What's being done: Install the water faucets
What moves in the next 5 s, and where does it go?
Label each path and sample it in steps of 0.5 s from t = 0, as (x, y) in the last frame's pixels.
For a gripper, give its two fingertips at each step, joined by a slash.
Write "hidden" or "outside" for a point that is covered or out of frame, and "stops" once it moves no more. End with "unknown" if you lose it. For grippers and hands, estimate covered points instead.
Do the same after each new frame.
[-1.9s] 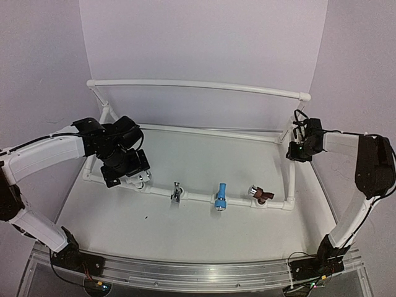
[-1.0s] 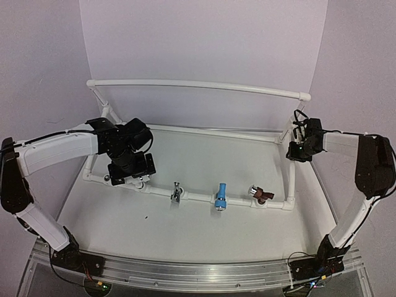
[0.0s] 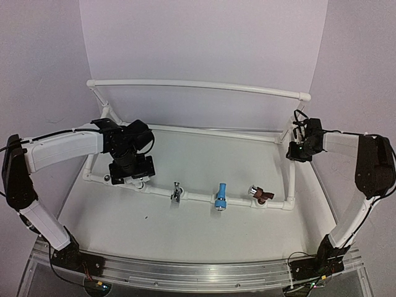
left gripper: (118, 183)/(152, 174) (119, 182)/(152, 174) (120, 182)/(152, 174) (121, 183)/(152, 175) (121, 181)/(151, 177) (119, 178)/(148, 182) (118, 169)/(147, 188) (121, 166)/(148, 189) (111, 147)/(144, 168) (93, 168)/(127, 154) (108, 190)/(131, 160)

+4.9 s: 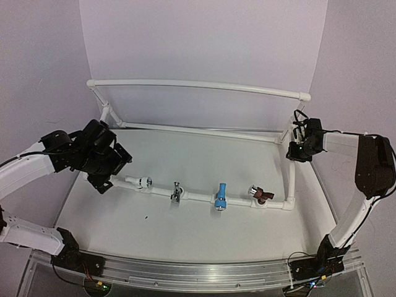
left gripper: (106, 189)/(129, 159) (121, 192)/(141, 163) (130, 192)/(146, 168) (131, 191)/(146, 173) (131, 188)/(146, 179) (130, 185)/(145, 186) (129, 180)/(144, 189) (123, 168)/(150, 186) (117, 171)/(148, 190) (110, 185)/(140, 200) (110, 185)/(137, 200)

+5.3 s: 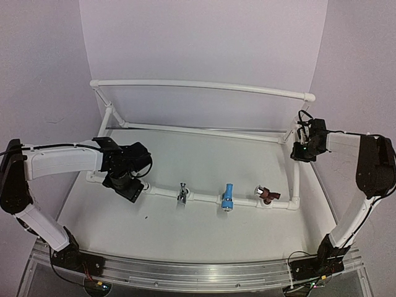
white faucet with chrome knob: (136, 185) (134, 181) (135, 179) (138, 177) (138, 177) (138, 176) (139, 176) (141, 176) (144, 180) (145, 184) (145, 187)
left gripper: (109, 185)/(135, 200) (108, 181)/(131, 194) (116, 180)/(129, 186) (123, 178)/(129, 180) (124, 173)/(130, 174) (124, 172)/(131, 173) (127, 174)/(133, 175) (133, 173)/(139, 174) (144, 176)/(149, 177) (150, 182)/(156, 182) (146, 191)/(152, 191)

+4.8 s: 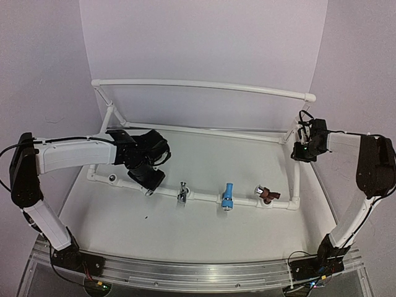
white faucet with chrome knob: (145, 187) hidden hidden hidden (138, 183) (141, 179) (145, 177) (146, 182) hidden (136, 185) (135, 186)
left gripper: (150, 187)/(156, 187) (140, 196)/(145, 197) (135, 196)/(141, 196) (137, 198)/(143, 198) (131, 198)/(137, 199) (132, 185)/(138, 186) (139, 177)/(145, 178) (149, 180)/(154, 181) (140, 197)/(145, 198) (128, 188)/(134, 189) (119, 178)/(125, 178)

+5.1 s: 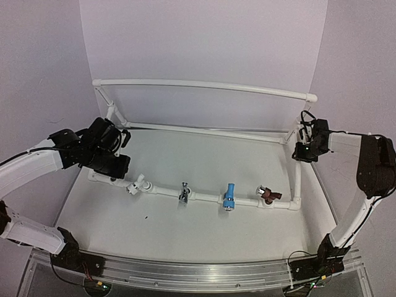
white faucet with chrome knob: (135, 186) (137, 185) (136, 182) (144, 177) (148, 182) (140, 188) (139, 185) (137, 182) (137, 180) (141, 179) (149, 180)
left gripper: (118, 176)/(124, 176) (129, 197)/(134, 197) (127, 191)/(133, 191) (135, 175)/(141, 175) (152, 178)/(158, 178) (142, 193)/(148, 194) (134, 192)/(140, 192) (129, 189)/(135, 188) (128, 190)/(134, 189) (134, 185)/(140, 185) (148, 178)/(154, 178)

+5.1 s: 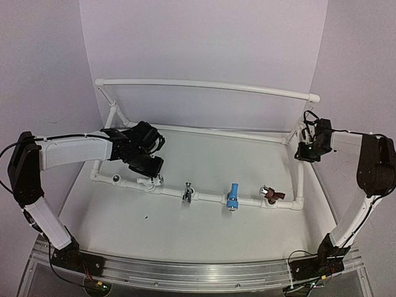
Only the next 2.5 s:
left gripper: (152, 176)/(157, 176) (153, 185)/(159, 185) (144, 190)/(150, 190) (130, 182)/(148, 180) (110, 181)/(145, 174) (93, 162)/(127, 157)
right gripper: (295, 157)/(304, 158) (295, 157)/(304, 158) (296, 157)/(304, 158) (295, 158)/(305, 159) (294, 157)/(312, 159) (303, 141)/(328, 146)

